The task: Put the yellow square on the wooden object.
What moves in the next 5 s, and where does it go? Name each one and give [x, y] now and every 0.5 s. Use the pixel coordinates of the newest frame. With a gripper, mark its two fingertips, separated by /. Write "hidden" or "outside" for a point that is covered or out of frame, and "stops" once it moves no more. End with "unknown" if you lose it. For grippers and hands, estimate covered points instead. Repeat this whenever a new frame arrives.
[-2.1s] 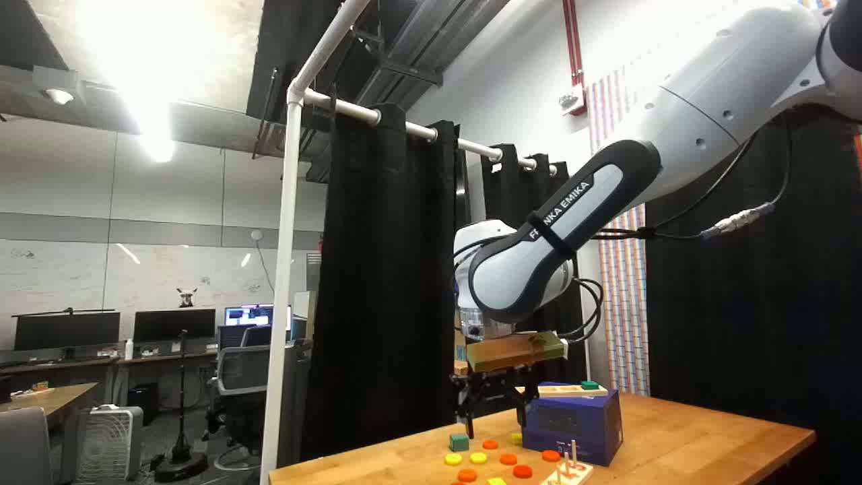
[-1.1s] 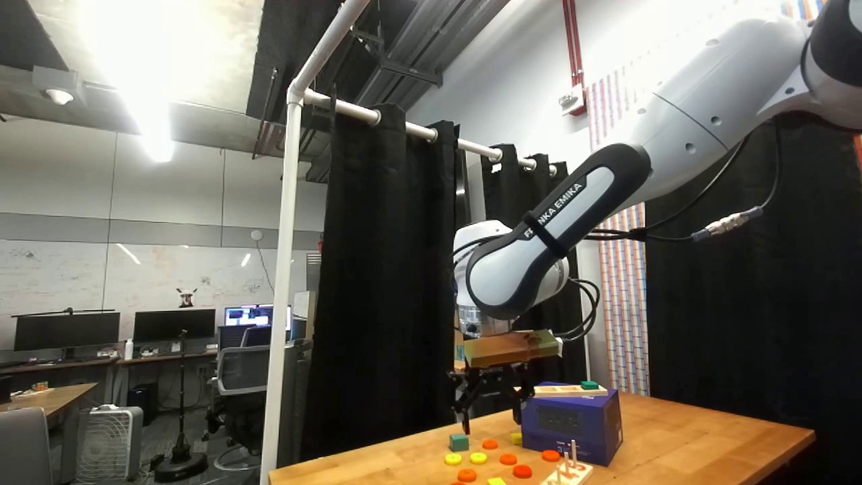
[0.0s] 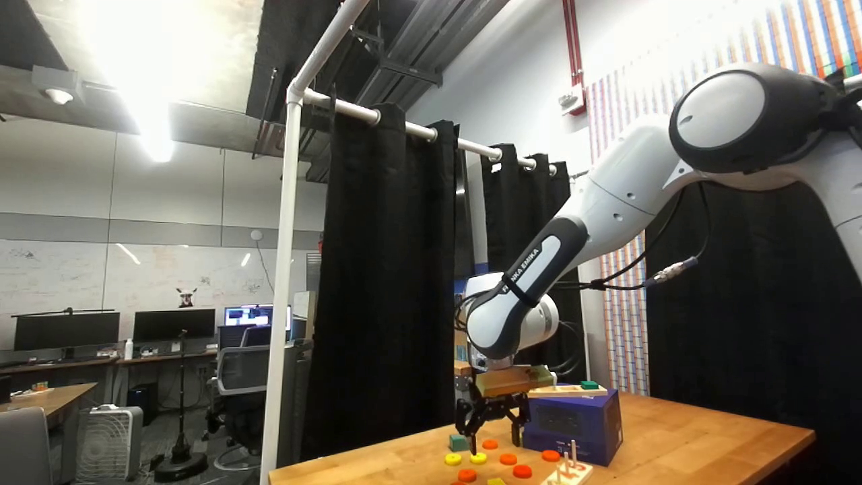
yellow square block: [497, 482] [497, 482] [497, 482] [497, 482] [498, 482] [501, 480] [502, 469] [528, 428] [553, 387] [577, 350] [578, 363]
gripper: [514, 442]/[475, 451] [517, 463]/[478, 469] [518, 471]/[479, 477] [520, 479]/[480, 483] [516, 482]/outside [507, 481]/[493, 482] [506, 465]/[493, 467] [510, 402]/[496, 403] [538, 356]/[525, 356] [584, 348]/[570, 348] [585, 363]/[571, 363]

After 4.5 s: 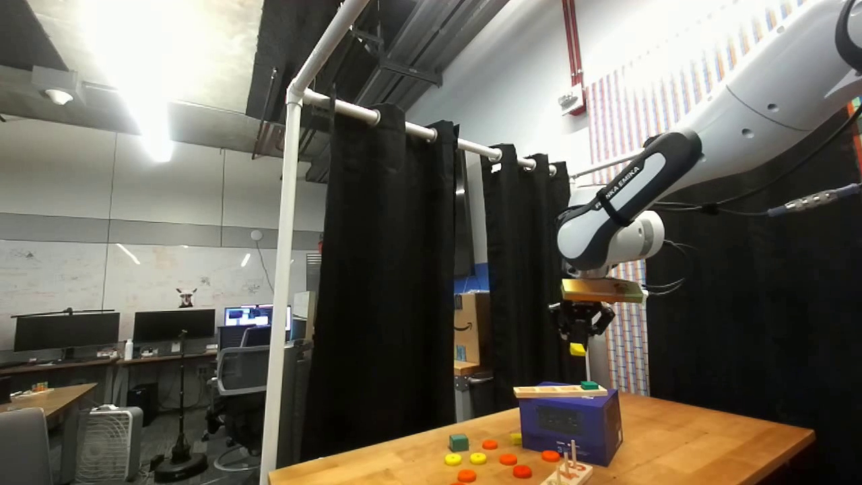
yellow square block: [576, 349] [578, 362] [579, 375] [576, 380] [572, 382] stops
gripper: [582, 348]/[568, 347] [585, 362]/[572, 362] [584, 375]/[571, 374] [581, 385]/[568, 384] [573, 382]/[561, 382] [574, 383]/[561, 383] [585, 380]/[553, 380] [581, 359]/[547, 358] [586, 329]/[550, 329] [618, 330]/[579, 332] [672, 370]/[635, 376]

